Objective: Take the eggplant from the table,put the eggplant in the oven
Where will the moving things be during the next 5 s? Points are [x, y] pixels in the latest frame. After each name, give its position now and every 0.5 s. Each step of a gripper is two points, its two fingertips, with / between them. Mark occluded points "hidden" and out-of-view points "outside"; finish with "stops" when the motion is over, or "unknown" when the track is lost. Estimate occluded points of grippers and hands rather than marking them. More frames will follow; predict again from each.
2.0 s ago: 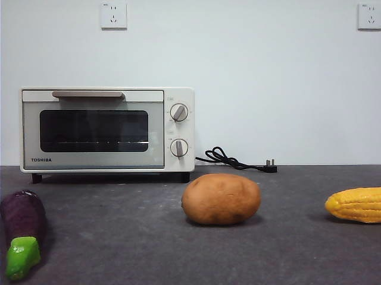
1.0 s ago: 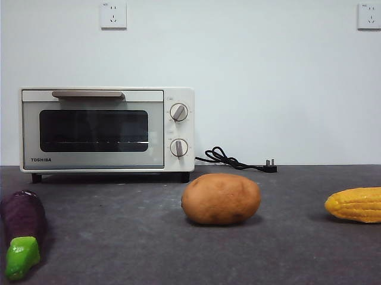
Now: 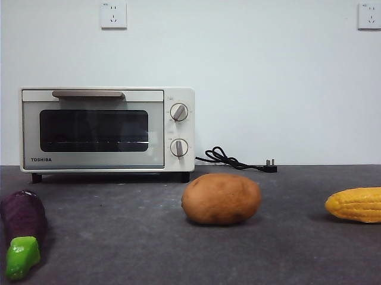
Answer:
oven door with glass window: [93, 129] [93, 129] [93, 129] [93, 129] [93, 129] [92, 129] [89, 130] [83, 139] [78, 157] [76, 172] [76, 173]
left gripper: outside outside [49, 32]/[50, 29] [60, 73]/[62, 70] [73, 84]/[75, 82] [76, 91]/[78, 88] [74, 99]/[77, 97] [69, 115]/[72, 113] [60, 123]/[63, 121] [57, 88]/[59, 86] [52, 26]/[55, 23]

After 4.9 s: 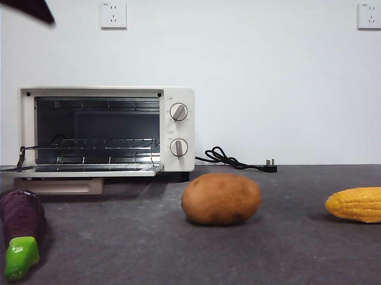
purple eggplant with green stem: [23, 232] [23, 232] [23, 232] [23, 232] [23, 232] [24, 225] [29, 151] [63, 104] [83, 115] [101, 125] [110, 118]
right gripper: outside [17, 59]/[115, 114] [3, 138]/[74, 181] [0, 191]/[69, 217] [0, 221]/[73, 236] [5, 236]/[55, 237] [16, 166]/[46, 170] [49, 111]/[68, 124] [67, 118]/[78, 130] [88, 127]/[94, 139] [101, 120]/[110, 131]

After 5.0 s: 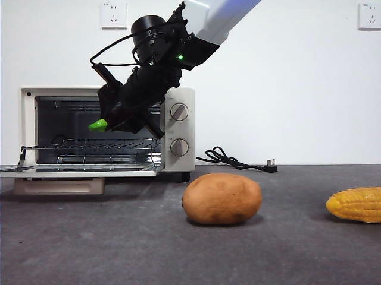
purple eggplant with green stem: [112, 118] [74, 135] [69, 137] stops
right gripper: [101, 120]/[110, 131] [101, 116]/[114, 131] [95, 98]/[109, 111] [107, 42]/[125, 52] outside outside outside outside outside outside outside

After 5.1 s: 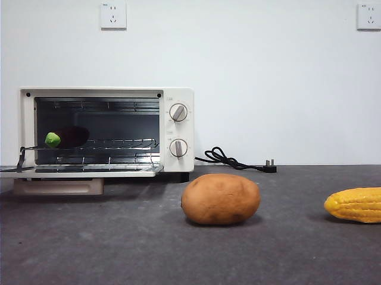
purple eggplant with green stem: [69, 137] [69, 137] [69, 137] [69, 137] [69, 137] [69, 137] [69, 137] [70, 136] [73, 131] [77, 127] [83, 125]
oven door with glass window: [76, 173] [76, 173] [76, 173] [76, 173] [76, 173] [76, 173] [76, 173] [76, 172] [78, 157] [82, 141] [86, 132]
left gripper: outside outside outside outside outside outside outside outside outside [4, 138]/[5, 135] [22, 129]/[24, 125]

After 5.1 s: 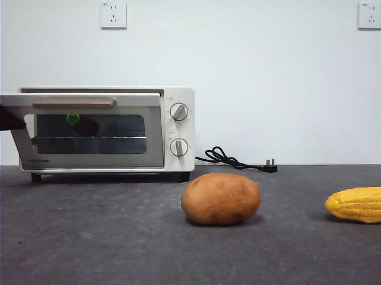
purple eggplant with green stem: [83, 125] [91, 133] stops
left gripper: [25, 128]/[26, 124] [27, 117]/[28, 114] [25, 78]/[26, 75] [29, 9]/[30, 6] outside outside outside outside outside outside outside

